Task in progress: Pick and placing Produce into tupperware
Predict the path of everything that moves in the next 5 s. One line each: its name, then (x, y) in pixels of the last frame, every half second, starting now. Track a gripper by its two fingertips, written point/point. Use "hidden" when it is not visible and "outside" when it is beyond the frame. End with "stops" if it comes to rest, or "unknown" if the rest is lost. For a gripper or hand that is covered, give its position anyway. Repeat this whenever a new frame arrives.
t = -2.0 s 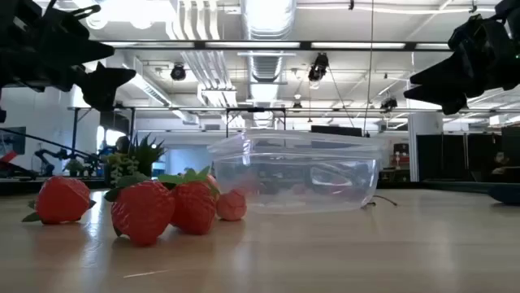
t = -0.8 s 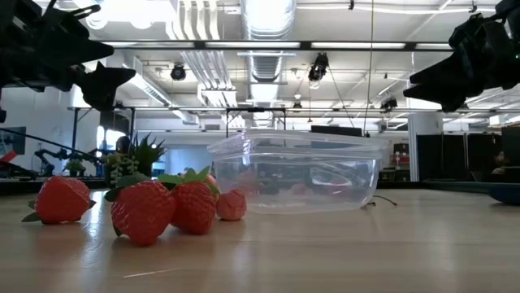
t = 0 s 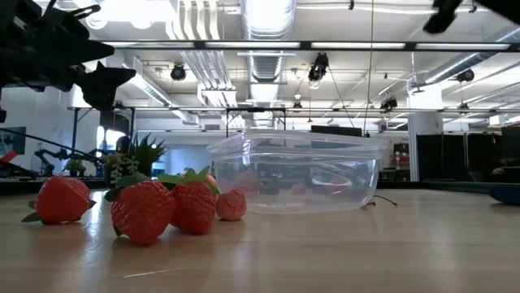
robot's left gripper: (133, 76)/(114, 56) (131, 25)/outside (128, 8)/outside (136, 22)/outside (139, 28)/outside (140, 29)/outside (141, 30)/outside stops
robot's right gripper: outside outside outside (381, 43)/(396, 51) (361, 127)/(371, 129) (345, 172)/(353, 172) (324, 182)/(335, 181) (327, 195)/(335, 193) (337, 186)/(345, 184) (352, 193)/(364, 189) (351, 196)/(359, 193)

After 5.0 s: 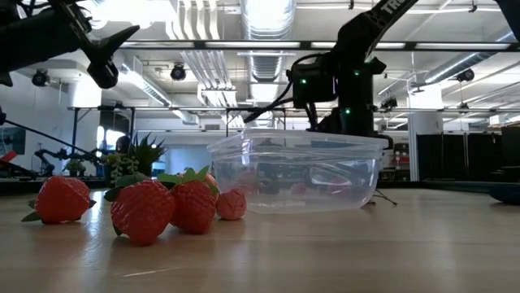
red cherry: (335, 190) (335, 190) (330, 163) (323, 129) (317, 95) (299, 117) (278, 153) (257, 190) stops
dark cherry: hidden hidden hidden hidden hidden hidden hidden (318, 188) (318, 188) (316, 157) (314, 119)
robot's right gripper: (351, 196)/(359, 193) (351, 195)/(357, 194) (354, 196)/(363, 194) (360, 193)/(364, 193) (316, 93)/(320, 100) (288, 95)/(296, 110) (328, 163)/(338, 168) (315, 191)/(324, 190) (317, 194)/(323, 193) (320, 196)/(326, 195) (319, 142)/(322, 144)

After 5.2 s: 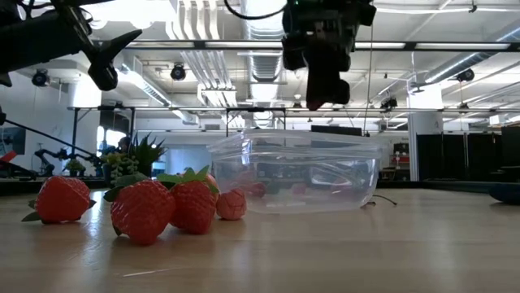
clear plastic container: (297, 172) (297, 172) (297, 172) (297, 172) (297, 172) (297, 172) (289, 172) (279, 172) stops
red cherry: (257, 190) (257, 190) (257, 190) (257, 190) (257, 190) (257, 190) (250, 190) (240, 190) stops
dark cherry: (313, 103) (292, 152) (275, 190) (275, 190) (275, 190) (275, 190) (269, 190) (261, 190) stops
dark red cherry: (352, 196) (352, 196) (352, 196) (352, 196) (352, 196) (352, 196) (352, 196) (353, 196) (355, 196) (354, 196) (350, 173)
robot's left gripper: (144, 36)/(131, 4) (145, 39)/(133, 7) (142, 32)/outside (140, 29)/outside (141, 31)/outside (146, 41)/(133, 9) stops
robot's right gripper: (309, 104)/(311, 110) (306, 108)/(309, 123) (386, 128)/(368, 127) (405, 159)/(400, 158) (402, 192)/(393, 188) (377, 187)/(369, 184) (372, 203)/(363, 198) (359, 204)/(353, 199) (362, 207)/(357, 201) (357, 202)/(354, 199) (354, 201)/(352, 199)

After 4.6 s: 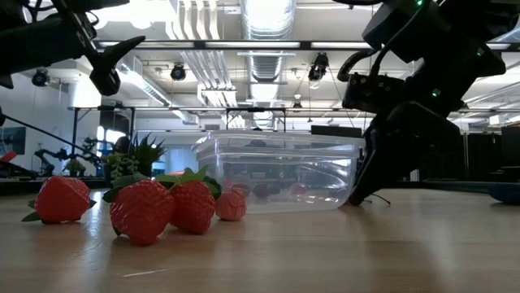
dark red cherry: (353, 196) (349, 167) (344, 139) (340, 110) (300, 183) (289, 193) stops
dark red cherry: (338, 195) (338, 195) (338, 195) (338, 195) (338, 195) (338, 195) (337, 195) (336, 195) (335, 190) (327, 156) (306, 126)
robot's right gripper: (355, 200)/(352, 197) (353, 201)/(352, 199) (359, 181)/(358, 180) (337, 112)/(334, 117) (327, 129)/(325, 133) (361, 177)/(356, 177) (339, 194)/(336, 192) (333, 195)/(331, 193) (333, 200)/(331, 198) (333, 177)/(334, 176) (302, 114)/(302, 116)

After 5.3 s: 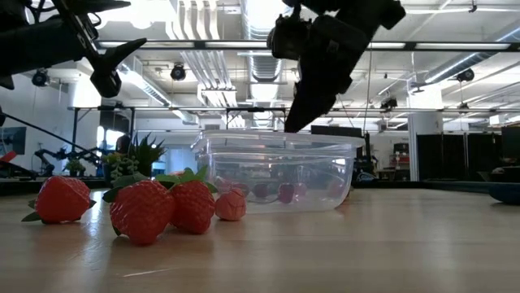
dark red cherry: (291, 144) (288, 167) (284, 190) (284, 190) (284, 190) (283, 190) (279, 190) (275, 191) stops
red strawberry: (339, 188) (339, 188) (339, 188) (338, 188) (332, 175) (309, 135) (288, 186) (286, 187) stops
robot's left gripper: (148, 45)/(136, 13) (149, 48)/(137, 16) (150, 49)/(138, 17) (151, 51)/(140, 20) (151, 52)/(140, 20) (151, 52)/(140, 20) (151, 51)/(140, 20) (151, 53)/(140, 21) (152, 54)/(141, 23) (153, 59)/(143, 28) (154, 62)/(145, 31)
robot's right gripper: (286, 129)/(285, 135) (359, 158)/(342, 155) (350, 187)/(329, 177) (342, 199)/(324, 188) (338, 197)/(329, 192) (302, 96)/(298, 103) (292, 114)/(283, 123) (311, 142)/(317, 150) (300, 165)/(295, 165) (297, 186)/(294, 185) (285, 188)/(284, 184)

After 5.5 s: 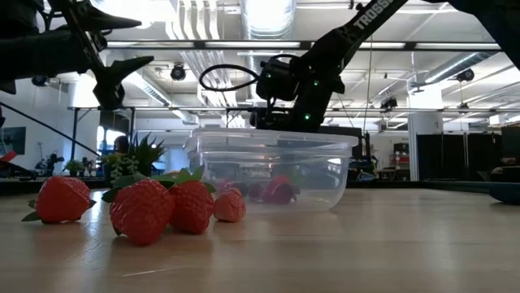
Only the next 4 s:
small pink fruit: hidden hidden hidden hidden hidden (277, 133) (284, 123) (274, 154) (263, 185)
robot's left gripper: (155, 63)/(145, 32) (155, 66)/(147, 35) (156, 66)/(147, 36) (156, 67)/(149, 37) (156, 67)/(149, 38) (157, 69)/(150, 39) (157, 72)/(151, 42) (159, 86)/(154, 56) (159, 87)/(153, 56)
robot's right gripper: (277, 192)/(276, 188) (274, 189)/(273, 185) (282, 185)/(278, 183) (278, 197)/(272, 195) (275, 195)/(272, 193) (270, 139)/(269, 139) (284, 127)/(279, 130) (275, 143)/(273, 147) (280, 165)/(297, 171)

